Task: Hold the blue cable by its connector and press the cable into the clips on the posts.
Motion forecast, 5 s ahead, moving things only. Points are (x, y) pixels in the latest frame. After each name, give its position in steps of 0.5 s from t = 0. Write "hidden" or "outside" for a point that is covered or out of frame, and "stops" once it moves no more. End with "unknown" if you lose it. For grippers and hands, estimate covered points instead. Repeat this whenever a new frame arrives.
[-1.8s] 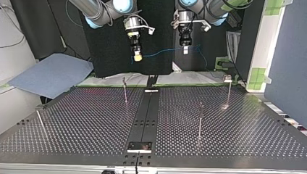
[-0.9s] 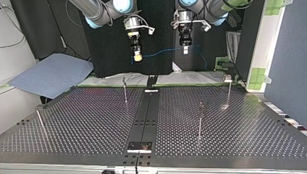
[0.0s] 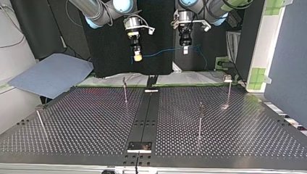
robot's left gripper: (186, 53) (186, 53) (186, 53) (186, 53) (186, 53) (186, 53) (186, 53) (187, 48) (187, 45) (191, 48) (193, 58)
robot's right gripper: (138, 57) (138, 57) (138, 57) (138, 57) (138, 57) (138, 56) (139, 54) (139, 54) (139, 54) (138, 58) (138, 67)

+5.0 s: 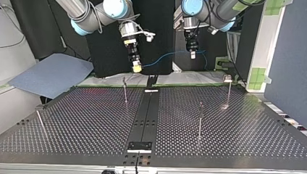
blue cable: (182, 51) (187, 60) (190, 66) (192, 69) (194, 71) (198, 76) (199, 80) (203, 86) (203, 87) (203, 92) (203, 96)
robot's left gripper: (193, 58) (199, 65) (202, 72) (206, 73) (209, 82) (214, 84) (217, 89) (224, 97) (225, 93) (221, 98) (220, 102)
robot's right gripper: (138, 67) (143, 72) (146, 73) (149, 76) (156, 81) (159, 84) (160, 84) (161, 86) (160, 91) (159, 97) (163, 102)

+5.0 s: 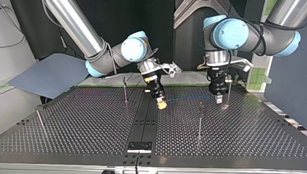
blue cable: (203, 96) (201, 99) (201, 102) (201, 103) (202, 105) (202, 107) (201, 110) (201, 110) (201, 109) (201, 108) (200, 106)
robot's left gripper: (220, 102) (215, 104) (215, 108) (216, 108) (219, 113) (219, 119) (219, 120) (219, 119) (219, 114) (217, 108) (216, 105)
robot's right gripper: (163, 102) (160, 105) (159, 108) (159, 109) (159, 112) (158, 111) (153, 115) stops

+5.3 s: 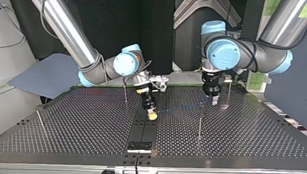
robot's left gripper: (212, 100) (210, 99) (206, 99) (204, 99) (202, 98) (192, 97) (187, 103) (186, 106) (191, 111) (189, 119) (189, 119)
robot's right gripper: (154, 113) (154, 113) (154, 112) (154, 112) (151, 113) (148, 114) stops

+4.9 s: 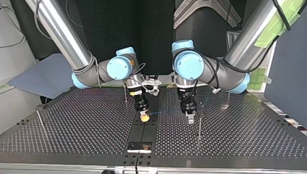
blue cable: (196, 108) (195, 109) (194, 108) (190, 103) (186, 101) (182, 99) (180, 96) (180, 95) (180, 92) (180, 89) (180, 88)
robot's left gripper: (190, 119) (190, 118) (184, 116) (174, 107) (164, 95) (154, 90) (149, 84) (146, 80) (144, 78) (143, 75) (139, 78)
robot's right gripper: (146, 115) (146, 115) (145, 112) (137, 101) (130, 92) (122, 86) (116, 79) (114, 75) (114, 77) (113, 73) (111, 75)

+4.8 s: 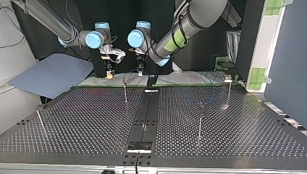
blue cable: (180, 88) (180, 88) (179, 92) (177, 94) (176, 95) (175, 96) (175, 97) (175, 99) (175, 101) (175, 104) (174, 104)
robot's left gripper: (140, 75) (139, 77) (137, 79) (134, 81) (132, 80) (131, 80) (132, 83) (133, 87) (134, 91) (135, 91) (136, 94)
robot's right gripper: (111, 74) (110, 75) (107, 75) (104, 79) (102, 82) (101, 84) (101, 85) (100, 86) (100, 87) (99, 87) (95, 89)

